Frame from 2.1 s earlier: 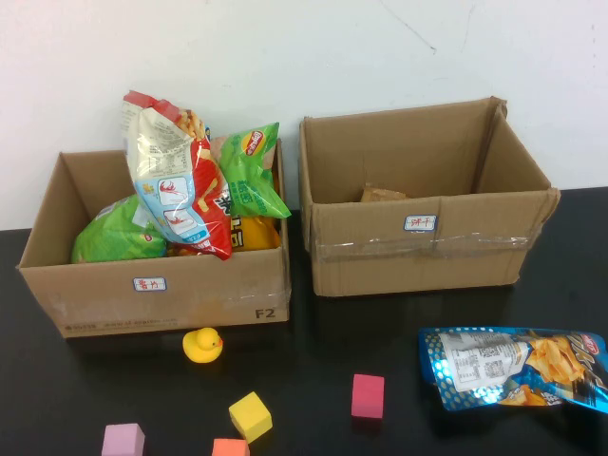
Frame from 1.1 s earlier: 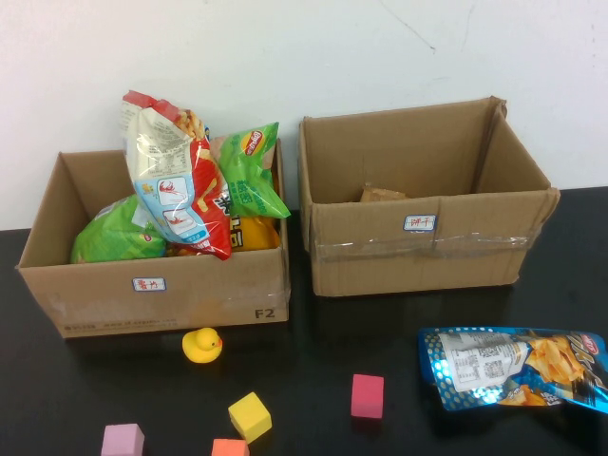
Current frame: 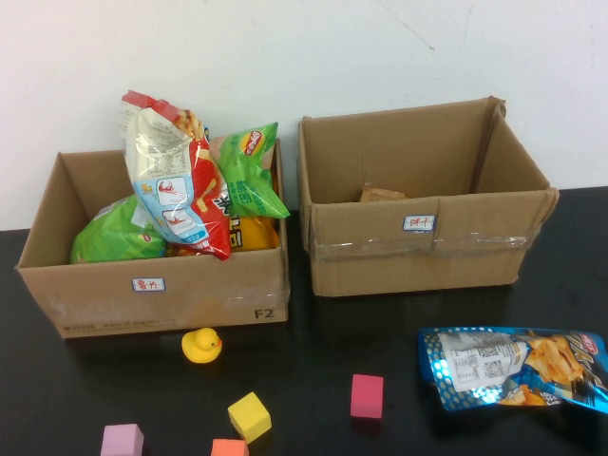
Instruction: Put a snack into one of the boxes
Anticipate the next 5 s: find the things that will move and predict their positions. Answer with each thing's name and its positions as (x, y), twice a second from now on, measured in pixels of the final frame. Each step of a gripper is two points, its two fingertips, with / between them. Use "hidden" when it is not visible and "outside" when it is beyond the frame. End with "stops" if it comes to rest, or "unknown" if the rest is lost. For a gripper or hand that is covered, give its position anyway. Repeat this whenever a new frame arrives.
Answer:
blue chip bag: (516, 368) (516, 368) (516, 368) (516, 368) (516, 368) (515, 368) (492, 337) (383, 228) (214, 132) (78, 128) (23, 136)
red and white snack bag: (177, 174) (177, 174) (177, 174) (177, 174) (177, 174) (177, 174) (177, 174) (177, 174) (173, 171) (163, 163) (142, 160)
robot's right gripper: outside outside outside (557, 350)/(555, 314) (482, 385)/(483, 328) (459, 405)/(461, 352) (456, 386)/(462, 361) (343, 199)/(358, 172) (183, 73)/(208, 42) (53, 119)/(72, 90) outside

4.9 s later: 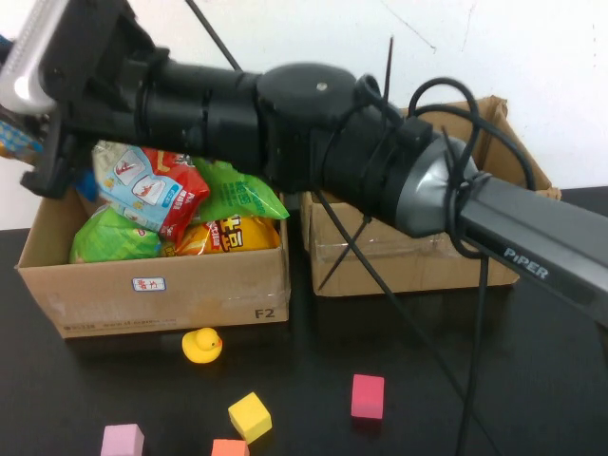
blue chip bag: (27, 128) (8, 166) (114, 141) (111, 172) (104, 150) (98, 154) (101, 179) (88, 196) (91, 210) (94, 217) (95, 219)
robot's right gripper: outside outside (134, 121)/(146, 110) (144, 142)/(152, 135) (130, 139)/(138, 129) (120, 124)/(128, 114) (124, 176)/(133, 164) (112, 136)/(153, 96) (183, 24)/(186, 21) (430, 124)/(430, 124) outside

